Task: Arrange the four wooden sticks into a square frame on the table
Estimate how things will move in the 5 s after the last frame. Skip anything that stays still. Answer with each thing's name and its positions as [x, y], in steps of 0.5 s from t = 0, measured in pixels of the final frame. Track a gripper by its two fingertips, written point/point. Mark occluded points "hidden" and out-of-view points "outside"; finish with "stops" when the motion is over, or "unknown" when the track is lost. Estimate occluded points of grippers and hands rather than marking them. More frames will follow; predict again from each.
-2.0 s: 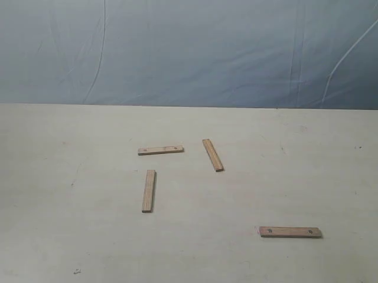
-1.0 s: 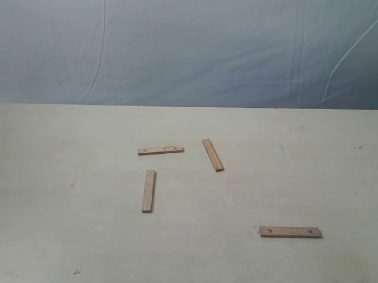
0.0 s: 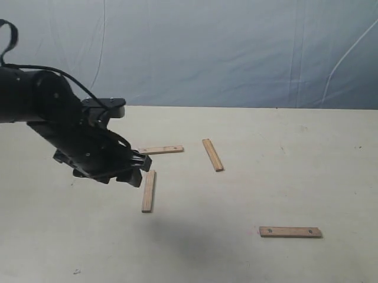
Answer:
plain wooden stick: [149, 191] [148, 185] [148, 178] [147, 172] [144, 164] stops
robot's left gripper: [112, 181]/[142, 184] [130, 177]/[158, 181] [139, 187]/[164, 188] [146, 167]/[156, 167] [140, 154]/[149, 152] [141, 156]/[150, 154] [131, 158]/[156, 154] [74, 135]/[74, 135] outside outside outside

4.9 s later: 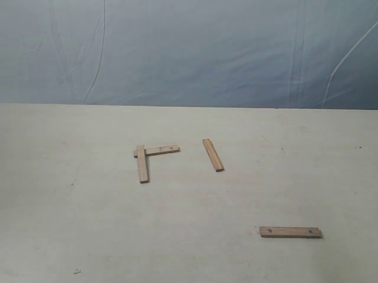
plain wooden stick: [142, 164] [142, 164] [142, 164] [142, 164] [142, 164] [142, 164] [142, 164] [142, 164] [153, 153] [199, 151] [261, 185]
wooden stick with two dots: [157, 151] [157, 151] [157, 151] [157, 151] [157, 151] [157, 151] [157, 151] [157, 151] [170, 140] [215, 139] [278, 172]
plain wooden stick: [213, 155] [213, 155] [213, 155] [213, 155] [213, 155] [211, 152] [200, 144] [185, 156] [190, 150] [238, 148] [305, 188]
robot's right gripper: outside outside [280, 92]/[280, 92] [214, 150]/[235, 145] [203, 155]/[222, 150] [209, 159]/[218, 156] [188, 146]/[197, 145] [171, 157]/[180, 156] [172, 157]/[182, 156] [234, 148]/[244, 146] [300, 195]/[312, 194]

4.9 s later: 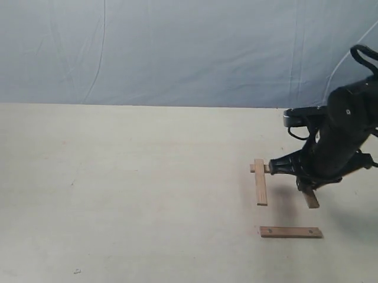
plain wooden stick: [260, 182] [262, 196] [260, 196] [258, 195] [232, 187] [195, 176] [178, 173] stops
wooden stick with two dots: [278, 169] [280, 183] [277, 183] [275, 183] [248, 175] [211, 165] [193, 162] stops
plain wooden stick: [305, 185] [307, 201] [304, 201] [300, 200] [272, 189] [232, 176] [213, 172] stops
wooden stick with two dots: [291, 232] [291, 232] [286, 225] [281, 219] [253, 205] [215, 192] [196, 189] stops
robot's right gripper: [298, 187]/[310, 186] [300, 203]/[311, 203] [307, 214]/[318, 213] [303, 211]/[314, 211] [264, 194]/[275, 193] [222, 176]/[232, 174] [208, 175]/[217, 174] [195, 173]/[219, 173] [281, 174]/[281, 174] outside outside

